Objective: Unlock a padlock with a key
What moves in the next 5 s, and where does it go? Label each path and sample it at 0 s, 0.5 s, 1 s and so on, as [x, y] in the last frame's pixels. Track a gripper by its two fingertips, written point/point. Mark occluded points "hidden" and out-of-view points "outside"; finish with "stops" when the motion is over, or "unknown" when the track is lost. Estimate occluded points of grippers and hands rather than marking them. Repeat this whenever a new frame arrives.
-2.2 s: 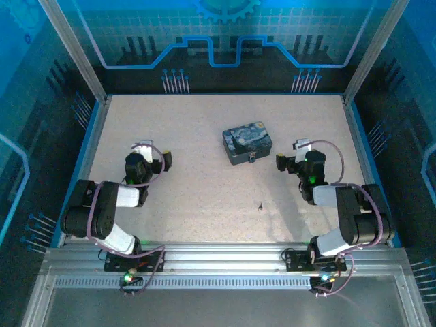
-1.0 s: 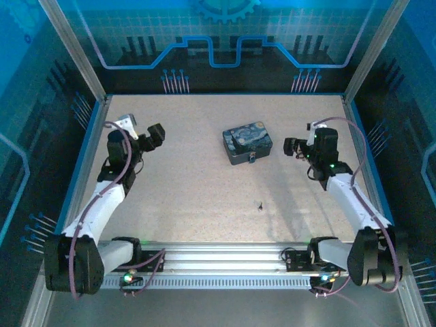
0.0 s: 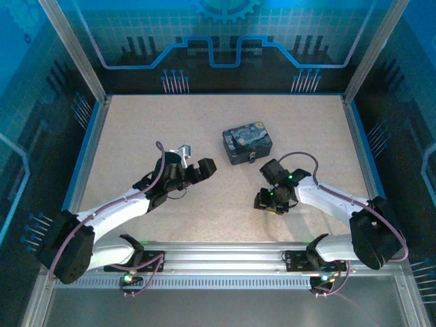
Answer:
robot's left gripper: [198, 170]/[214, 163] [198, 170]/[214, 163] [198, 170]/[214, 163] [197, 170]/[214, 163] [194, 169]/[211, 162] [199, 171]/[213, 159] [213, 173]/[215, 153] [225, 174]/[222, 152] [226, 169]/[222, 151] [226, 167]/[222, 153] [224, 166]/[222, 156]
robot's right gripper: [261, 206]/[271, 210] [260, 208]/[268, 210] [261, 208]/[266, 210] [263, 210]/[264, 210] [265, 205]/[265, 205] [262, 193]/[262, 193] [249, 171]/[249, 171] [231, 167]/[231, 167] [226, 168]/[227, 168] [229, 168]/[229, 168] [232, 169]/[232, 169]

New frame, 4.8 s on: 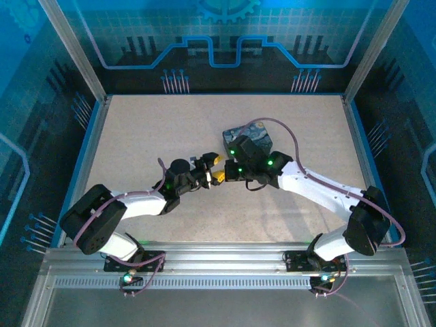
robot's left gripper: [225, 167]/[222, 155] [223, 164]/[222, 158] [223, 162]/[223, 160] [224, 166]/[222, 157] [224, 166]/[222, 156] [224, 164]/[222, 157] [222, 167]/[220, 160] [188, 169]/[188, 158] [175, 177]/[177, 166] stops

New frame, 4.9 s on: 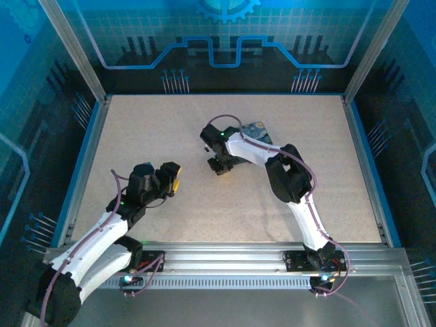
small metal key: hidden hidden hidden hidden hidden hidden [214, 164] [208, 159] [205, 161] [205, 161] hidden
robot's left gripper: [175, 178]/[178, 166] [176, 180]/[180, 167] [189, 172]/[191, 159] [208, 163]/[208, 150] [216, 159]/[215, 149] [215, 156]/[215, 152] [215, 155]/[215, 155] [206, 150]/[206, 150] [204, 153]/[204, 153] stops
robot's right gripper: [223, 170]/[225, 169] [224, 168]/[224, 168] [223, 155]/[224, 155] [217, 156]/[217, 156] [215, 158]/[215, 158] [217, 159]/[217, 159] [219, 160]/[222, 158] [220, 182]/[225, 169] [212, 167]/[215, 159] [212, 166]/[214, 160] [211, 164]/[212, 159]

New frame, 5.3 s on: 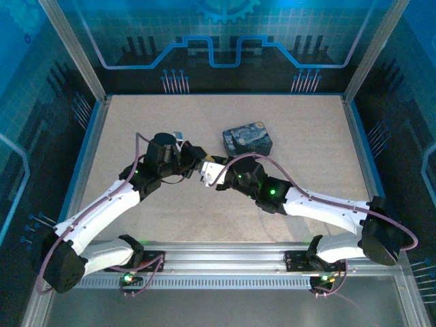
small metal key: hidden hidden hidden [235, 141] [233, 141] [227, 142] [225, 143] [225, 143] [224, 144] [225, 146] [227, 148]
robot's left gripper: [205, 153]/[205, 153] [206, 153]/[206, 153] [204, 155]/[207, 150] [196, 148]/[204, 135] [209, 143]/[216, 131] [218, 140]/[222, 130] [223, 136]/[224, 132] [223, 136]/[224, 132] [223, 136]/[223, 136] [222, 138]/[222, 137] [228, 133]/[228, 133]
robot's right gripper: [209, 161]/[211, 158] [210, 161]/[211, 157] [215, 155]/[215, 155] [238, 142]/[238, 142] [241, 138]/[241, 138] [232, 142]/[232, 142] [230, 143]/[230, 143] [230, 143]/[230, 143] [228, 143]/[228, 145] [247, 148]/[252, 150] [240, 149]/[242, 149]

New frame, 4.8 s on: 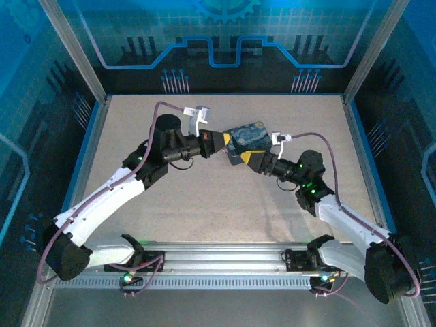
robot's left gripper: [226, 134]/[226, 135] [230, 134]/[230, 134] [231, 133]/[231, 133] [231, 133]/[231, 133] [231, 133]/[231, 133] [230, 132]/[230, 132] [230, 133]/[230, 133] [230, 132]/[230, 132] [230, 132]/[230, 132] [229, 132]/[229, 132] [219, 127]/[227, 128]
robot's right gripper: [244, 151]/[247, 152] [231, 147]/[233, 146] [228, 145]/[229, 144] [229, 145]/[229, 144] [229, 145]/[230, 144] [229, 145]/[230, 144] [229, 145]/[229, 145] [228, 143]/[228, 143] [228, 143]/[229, 143] [229, 144]/[229, 144] [245, 151]/[245, 151]

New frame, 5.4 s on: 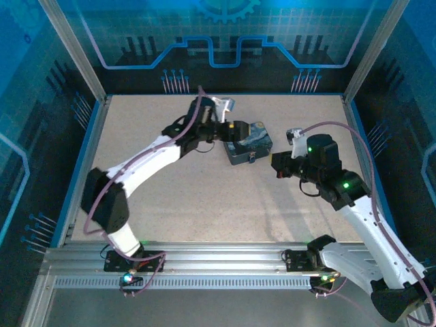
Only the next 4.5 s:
small metal key: [270, 154] hidden hidden hidden [275, 168] [269, 168] [258, 168] [247, 168] stops
blue patterned tin box: [247, 143] [247, 143] [247, 143] [243, 150] [239, 159] stops
small metal padlock: [252, 159] [252, 159] [252, 159] [243, 168] [233, 175] hidden hidden hidden [230, 174] hidden
robot's left gripper: [233, 127]/[248, 128] [257, 133]/[278, 140] [260, 140]/[279, 148] [255, 150]/[273, 160] [242, 165]/[261, 175] [224, 156]/[243, 165] [216, 175]/[235, 178] [216, 171]/[235, 172] [219, 163]/[237, 164] [218, 172]/[232, 173]
robot's right gripper: [274, 155]/[274, 155] [296, 170]/[296, 170] [300, 171]/[300, 171] [299, 172]/[299, 172] [284, 172]/[284, 172] [267, 172]/[267, 172] [256, 171]/[256, 171] [252, 168]/[252, 168] stops

